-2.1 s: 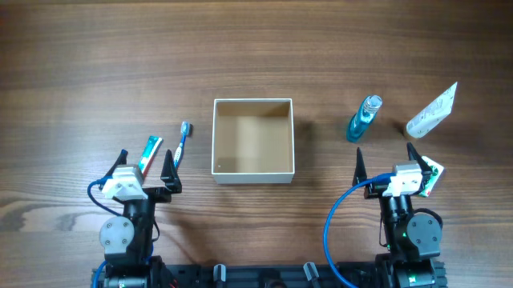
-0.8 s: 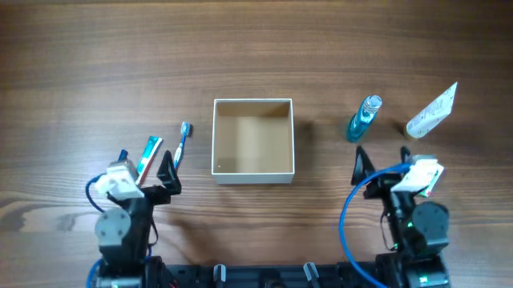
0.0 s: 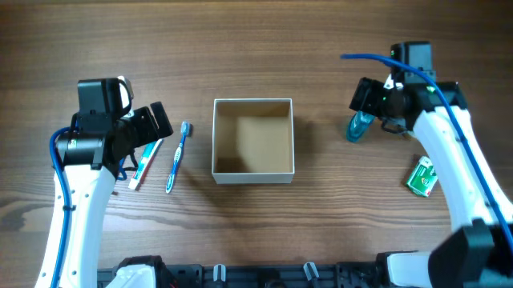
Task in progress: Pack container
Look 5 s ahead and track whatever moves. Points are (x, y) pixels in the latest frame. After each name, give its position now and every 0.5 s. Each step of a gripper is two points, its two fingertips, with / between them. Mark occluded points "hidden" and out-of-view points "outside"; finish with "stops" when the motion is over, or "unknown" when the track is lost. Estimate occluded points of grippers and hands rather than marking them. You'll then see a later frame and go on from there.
blue mouthwash bottle: (363, 119) (345, 115) (278, 100) (237, 118) (232, 121) stops
white lotion tube: hidden (433, 113) (433, 113) (433, 113) (433, 113) (433, 113) (433, 113) (376, 101) (288, 96) (263, 105) (261, 106)
robot's left gripper: (125, 130)/(166, 117) (125, 130)/(166, 117) (125, 131)/(166, 117) (108, 151)/(150, 135) stops
robot's right gripper: (357, 99)/(390, 112) (364, 107)/(377, 112) (286, 88)/(301, 86) (229, 113)/(243, 111) (220, 111)/(248, 104) (426, 65)/(469, 91) (437, 99)/(461, 114) (414, 85)/(415, 85) (279, 105)/(281, 104) (259, 103)/(280, 100) (347, 72)/(390, 88)

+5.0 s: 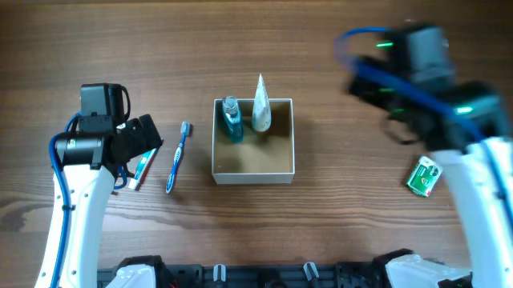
green soap packet: (425, 176) (425, 176) (425, 176) (418, 174) hidden (277, 158) stops
blue and white toothbrush: (178, 157) (178, 157) (178, 157) (178, 157) (178, 157) (178, 157) (178, 157) (178, 157) (179, 156) (190, 154) (220, 149)
robot's left gripper: (107, 150)/(149, 133) (106, 149)/(148, 133) (106, 149)/(148, 133) (106, 149)/(148, 133) (106, 149)/(148, 133) (106, 149)/(148, 133) (142, 139)/(183, 136) (167, 160)/(202, 160) (184, 160)/(186, 160) (186, 126)/(186, 126) (249, 139)/(249, 140)
robot's right gripper: (363, 74)/(406, 94) (426, 149)/(455, 180) (410, 159)/(438, 184) (415, 156)/(426, 165) (289, 132)/(303, 121) (265, 142)/(289, 118) (354, 100)/(395, 113) (345, 110)/(384, 122) (345, 111)/(385, 122) (345, 113)/(385, 123) (352, 109)/(389, 126)

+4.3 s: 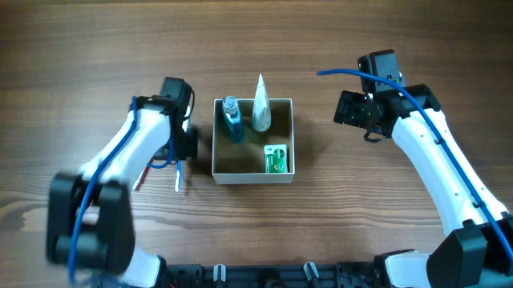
blue and white toothbrush: (180, 155) (210, 150) (240, 145) (252, 143) (252, 143) (252, 143) (252, 143) hidden (252, 141) stops
small toothpaste tube: (145, 162) hidden hidden (145, 162) (145, 163) (165, 160) (201, 144) (249, 147) stops
robot's left gripper: (180, 155)/(181, 155) (242, 137)/(242, 137) (241, 123)/(259, 155) (114, 139)/(156, 137) (141, 152)/(168, 149) (154, 157)/(158, 157) (209, 128)/(209, 128) (260, 133)/(263, 138) (152, 110)/(197, 126) (97, 175)/(133, 161) (107, 170)/(136, 160)
robot's right gripper: (345, 112)/(385, 123) (346, 112)/(385, 124) (355, 108)/(391, 127) stops

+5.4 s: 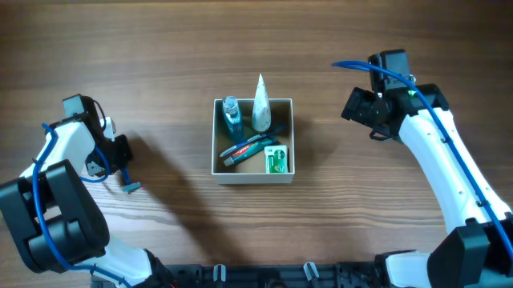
blue disposable razor: (125, 171) (163, 163) (200, 156) (238, 148) stops
robot's left gripper: (123, 166)/(125, 165) (195, 117)/(196, 117) (248, 125)/(265, 151) (117, 91)/(165, 95) (108, 142)/(154, 137) (108, 142)/(154, 138) (109, 143)/(155, 138) (110, 143)/(155, 138) (123, 153)/(169, 155) (130, 151)/(174, 154) (130, 151)/(174, 154)
robot's right gripper: (354, 110)/(392, 126) (353, 109)/(391, 125) (353, 107)/(390, 124) (351, 70)/(394, 74) (356, 134)/(400, 143) (366, 124)/(411, 128) (355, 151)/(399, 145) stops

